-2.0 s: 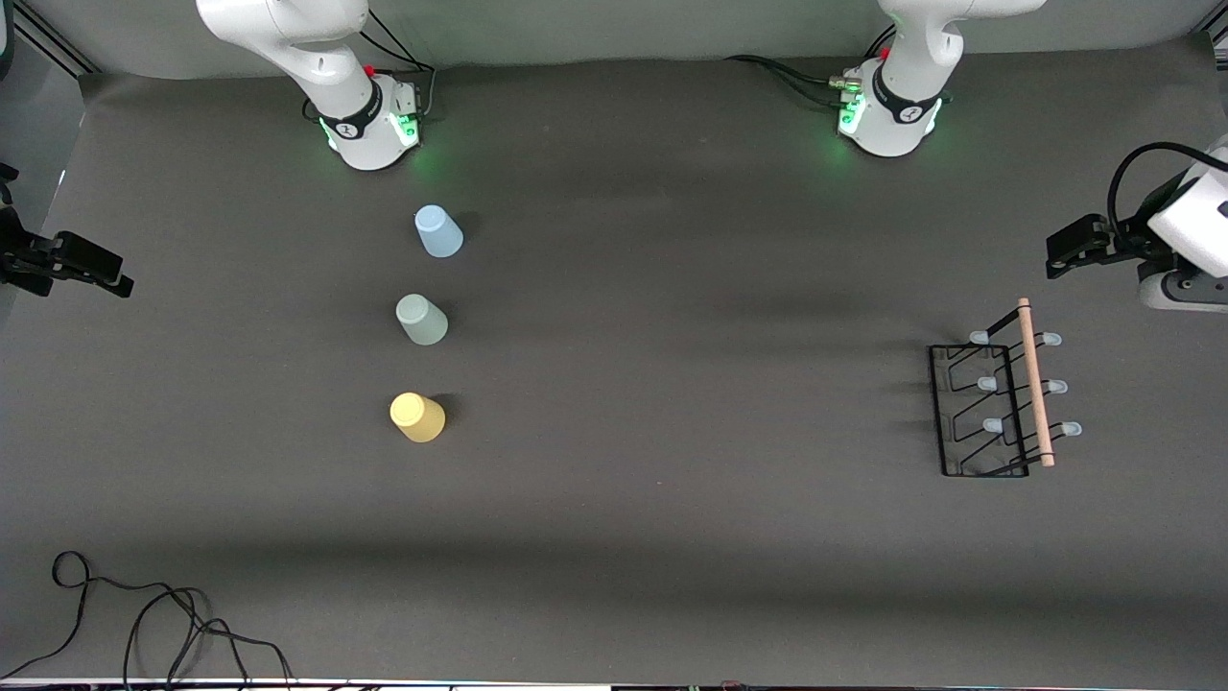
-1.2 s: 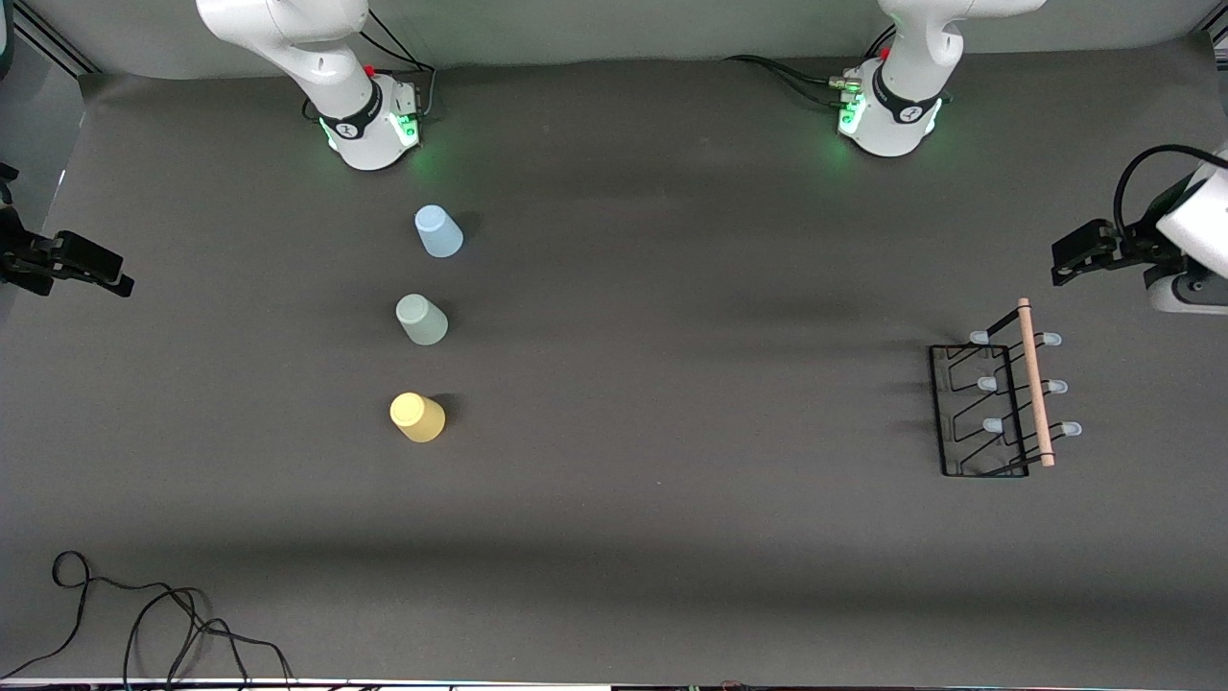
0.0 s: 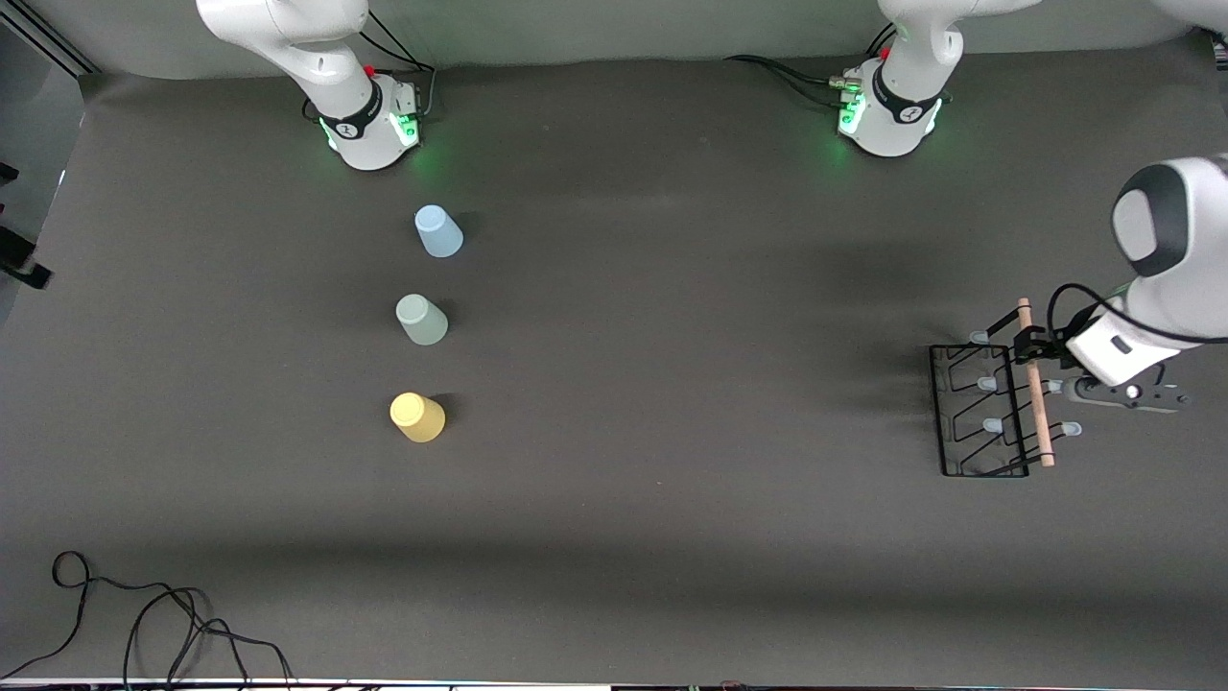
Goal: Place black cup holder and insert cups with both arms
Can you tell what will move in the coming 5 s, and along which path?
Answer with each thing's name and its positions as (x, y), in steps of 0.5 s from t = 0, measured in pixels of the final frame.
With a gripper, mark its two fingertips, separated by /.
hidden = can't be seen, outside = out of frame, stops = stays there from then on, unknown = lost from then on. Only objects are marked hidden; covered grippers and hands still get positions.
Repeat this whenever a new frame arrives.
black wire cup holder with wooden handle: (998, 395) (996, 395) (1001, 395) (869, 388) (739, 346) (642, 321) (602, 314) stops
robot's left gripper: (1020, 357)/(1063, 361) (1010, 367)/(1026, 369) (1015, 366)/(1027, 367) (877, 351)/(888, 350) (717, 295)/(728, 294) (625, 276)/(635, 275) (588, 279)/(597, 278) (585, 282)/(594, 282) (565, 287)/(606, 284) (635, 284)/(700, 276) (805, 324)/(874, 311)
robot's right gripper: outside/(46, 282) outside/(53, 307) (22, 320)/(94, 324) (3, 310)/(73, 317) (25, 312)/(94, 319) (32, 298)/(99, 305) (47, 294)/(113, 299) (45, 295)/(111, 301) (47, 297)/(113, 302) (48, 295)/(114, 301) (86, 288)/(153, 290)

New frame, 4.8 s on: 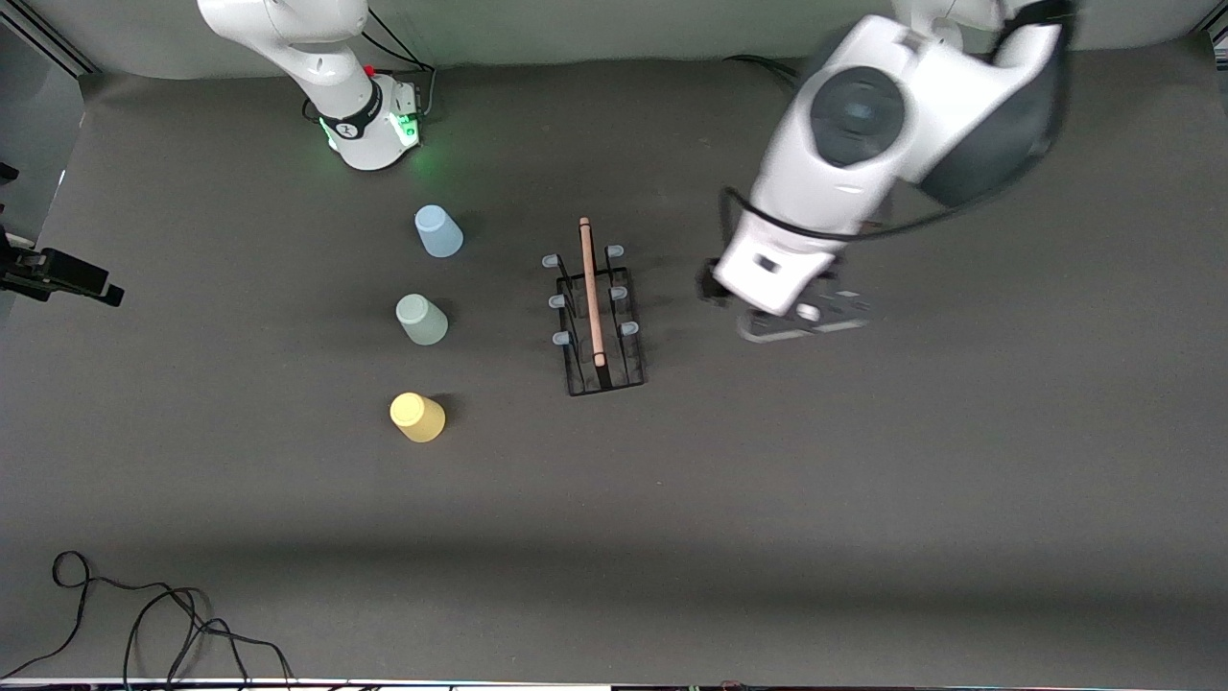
pale green cup: (422, 319) (422, 319) (422, 319) (422, 319) (422, 319) (422, 319) (422, 319) (422, 319) (427, 317) (457, 279) (521, 257)
robot's left gripper: (723, 300)/(792, 288) (933, 331)/(1008, 324) (1032, 308)/(1112, 307) (1046, 303)/(1124, 303) (1042, 303)/(1119, 303) (1063, 318)/(1140, 313) (1059, 312)/(1136, 307) (1076, 289)/(1158, 285) (1071, 296)/(1154, 294) (1072, 302)/(1156, 299) (1080, 303)/(1165, 300)
robot's right gripper: (53, 293)/(119, 298) (152, 281)/(219, 285) (224, 293)/(283, 298) (327, 305)/(379, 311) (347, 305)/(395, 311) (377, 309)/(422, 315) (382, 312)/(427, 318) (402, 308)/(442, 313) (405, 309)/(438, 313) (446, 259)/(480, 267) (508, 233)/(541, 242)

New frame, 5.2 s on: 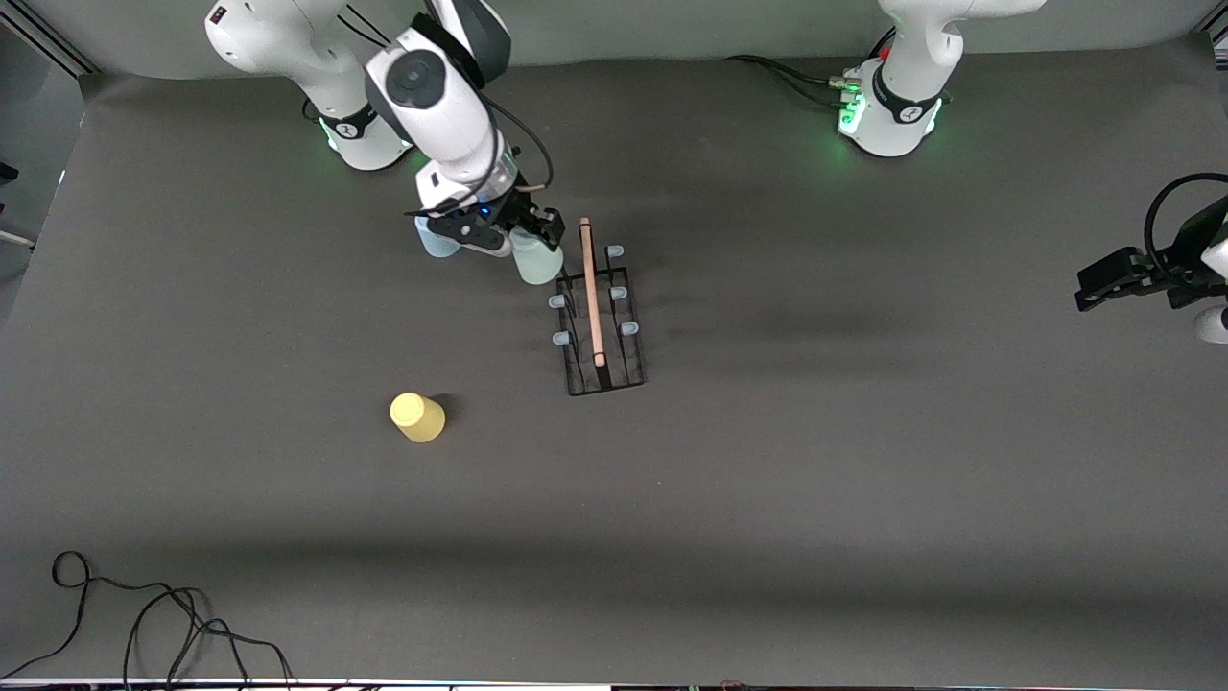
pale green cup: (535, 255) (549, 268) stops
yellow cup: (416, 417) (416, 417) (416, 417) (416, 417) (416, 417) (416, 417) (423, 419) (445, 409) (497, 374) (523, 344) (546, 324)
robot's right gripper: (519, 237)/(552, 247) (528, 247)/(565, 258) (489, 259)/(540, 273) (356, 348)/(409, 358) (368, 397)/(416, 409) (383, 408)/(429, 421) (400, 411)/(434, 419) (423, 400)/(455, 410) (510, 353)/(542, 367) (483, 335)/(517, 350) (525, 310)/(559, 326)

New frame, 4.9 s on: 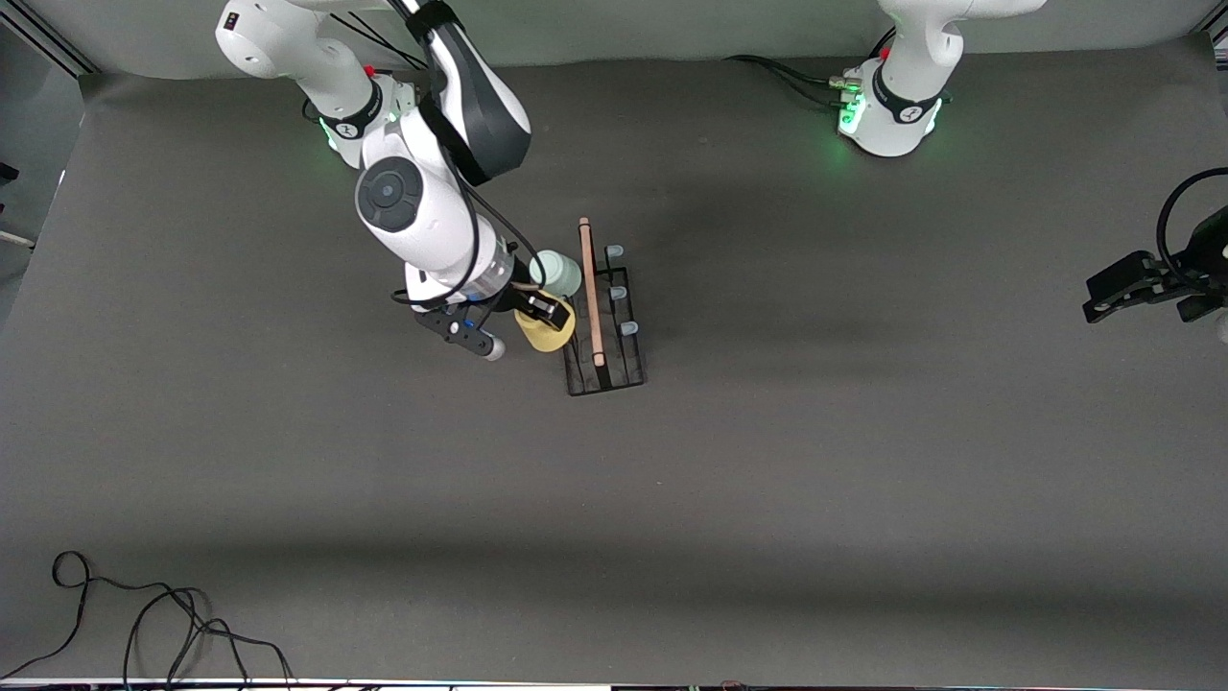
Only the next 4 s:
yellow cup: (545, 322) (556, 336) (568, 343) stops
robot's right gripper: (524, 309)/(557, 325) (537, 322)/(569, 339) (528, 321)/(573, 345) (404, 318)/(461, 338) (230, 307)/(297, 318) (156, 310)/(224, 320) (94, 302)/(162, 310) (74, 283)/(146, 288) (80, 283)/(149, 288)

